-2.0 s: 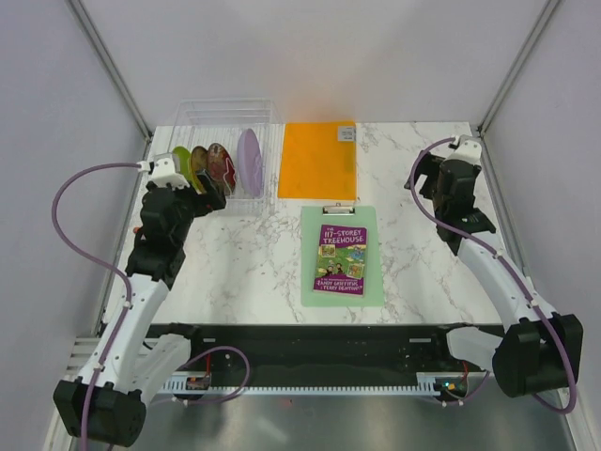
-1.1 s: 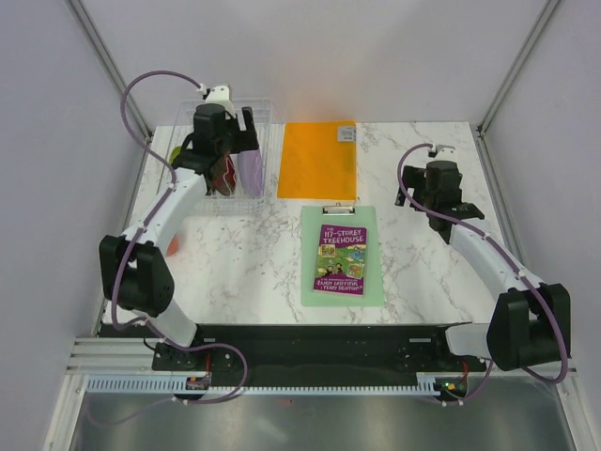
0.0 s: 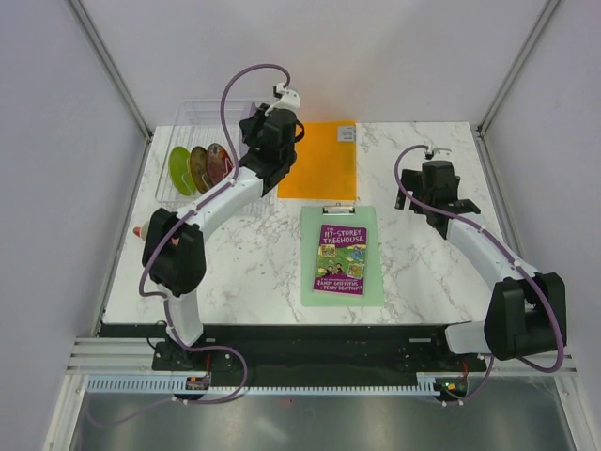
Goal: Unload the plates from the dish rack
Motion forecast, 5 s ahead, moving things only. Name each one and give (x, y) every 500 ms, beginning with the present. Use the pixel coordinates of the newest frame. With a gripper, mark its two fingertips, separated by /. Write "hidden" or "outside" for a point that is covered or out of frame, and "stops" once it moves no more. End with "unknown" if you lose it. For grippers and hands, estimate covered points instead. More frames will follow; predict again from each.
purple plate: (255, 137) (296, 139) (334, 199) (338, 194) (389, 169) (416, 194) (421, 198) stops
robot's left gripper: (245, 123)/(245, 123) (260, 126)/(260, 126) (301, 186)/(301, 186) (306, 179)/(306, 179) (278, 191)/(308, 191) (239, 185)/(271, 180) (206, 182)/(237, 173) (205, 164)/(232, 158) (206, 167)/(224, 162) (216, 167)/(217, 166) (211, 154)/(211, 154)
robot's right gripper: (402, 198)/(434, 203) (383, 182)/(412, 186) (360, 175)/(379, 181) (368, 190)/(368, 190) (423, 175)/(423, 175) (448, 202)/(448, 202) (438, 203)/(459, 218) (459, 166)/(488, 182) (452, 173)/(481, 189) (445, 179)/(473, 194) (441, 182)/(468, 196)

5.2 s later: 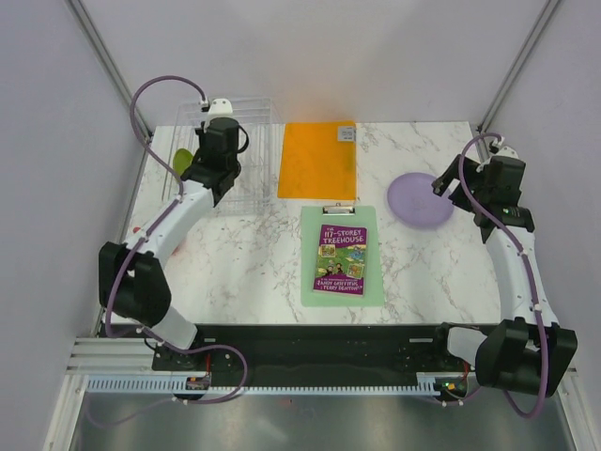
red floral plate: hidden (270, 165) (308, 184) (328, 194) (390, 197) (423, 198) (421, 199) (423, 201) stops
robot's left gripper: (209, 144)/(210, 144) (269, 179)/(269, 179) (297, 185)/(297, 184) (295, 197)/(307, 193) (236, 184)/(265, 182) (219, 200)/(250, 196) (218, 201)/(249, 197) (210, 194)/(243, 189) (184, 163)/(212, 156) (188, 163)/(211, 158) (198, 171)/(198, 171)
robot's right gripper: (433, 183)/(460, 196) (369, 178)/(389, 182) (334, 193)/(350, 197) (346, 196)/(346, 196) (440, 197)/(440, 197) (436, 204)/(436, 204) (423, 192)/(438, 212) (443, 175)/(467, 192) (426, 183)/(451, 197) stops

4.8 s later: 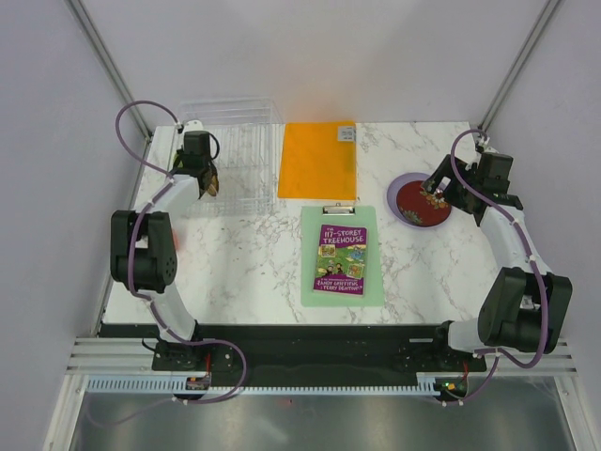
yellow patterned plate with brown rim: (207, 172) (204, 164) hidden (278, 177) (306, 190) (312, 194) (350, 179) (416, 195) (430, 203) (423, 204) (423, 204)
robot's left gripper: (198, 169)/(200, 169) (196, 168)/(196, 168) (193, 140)/(193, 140) (267, 186)/(267, 186) (293, 191)/(293, 191) (294, 194)/(295, 194) (277, 198)/(300, 194) (233, 191)/(263, 187) (220, 196)/(252, 191) (221, 200)/(253, 195) (179, 182)/(209, 171)
robot's right gripper: (423, 185)/(448, 198) (421, 187)/(446, 201) (410, 186)/(435, 197) (349, 183)/(369, 187) (327, 189)/(339, 193) (334, 192)/(334, 192) (376, 179)/(376, 179) (441, 200)/(441, 200) (449, 211)/(449, 211) (435, 196)/(450, 212) (437, 175)/(457, 188)

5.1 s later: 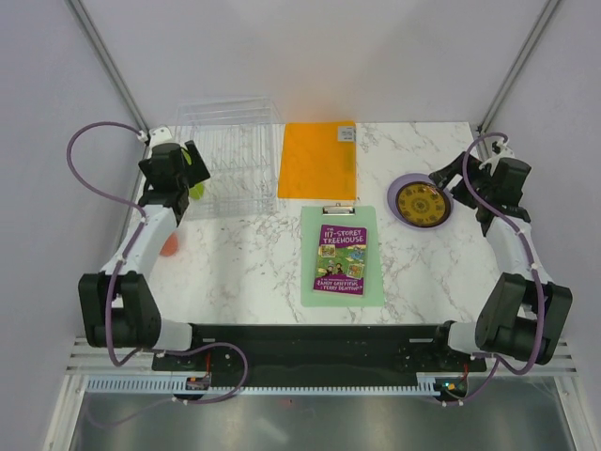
lime green plate: (190, 175) (190, 175) (190, 175) (193, 175) hidden (258, 174) (300, 194) (347, 185) (415, 174) (425, 194) (421, 198)
robot's left gripper: (169, 178)/(199, 166) (168, 173)/(194, 163) (177, 170)/(188, 167) (178, 170)/(178, 170) (177, 140)/(177, 140) (247, 179)/(247, 179) (288, 190)/(288, 190) (273, 202)/(292, 197) (242, 212)/(269, 205) (219, 222)/(249, 215) (215, 223)/(246, 216)
robot's right gripper: (432, 175)/(452, 188) (424, 186)/(444, 198) (421, 186)/(440, 198) (421, 185)/(439, 197) (416, 187)/(437, 198) (375, 180)/(394, 185) (322, 202)/(340, 204) (339, 191)/(339, 191) (432, 188)/(432, 188) (440, 207)/(440, 207) (427, 201)/(438, 211)

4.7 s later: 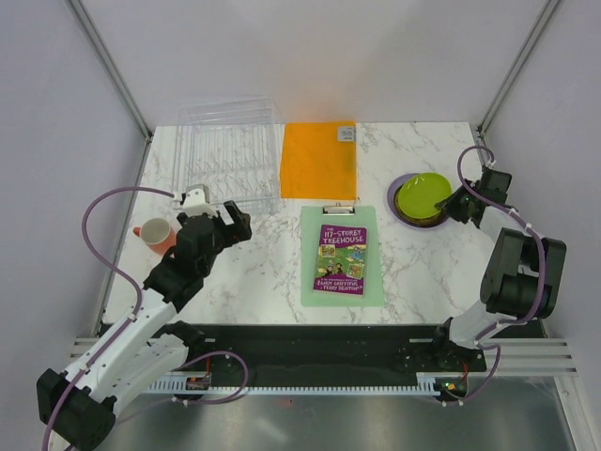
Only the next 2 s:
robot's left gripper: (217, 222)/(247, 215) (215, 223)/(246, 216) (214, 223)/(245, 216) (216, 217)/(249, 215) (207, 210)/(240, 207)
robot's right gripper: (438, 206)/(438, 206) (425, 200)/(439, 212) (432, 195)/(455, 210) (401, 181)/(432, 182) (390, 195)/(423, 193)

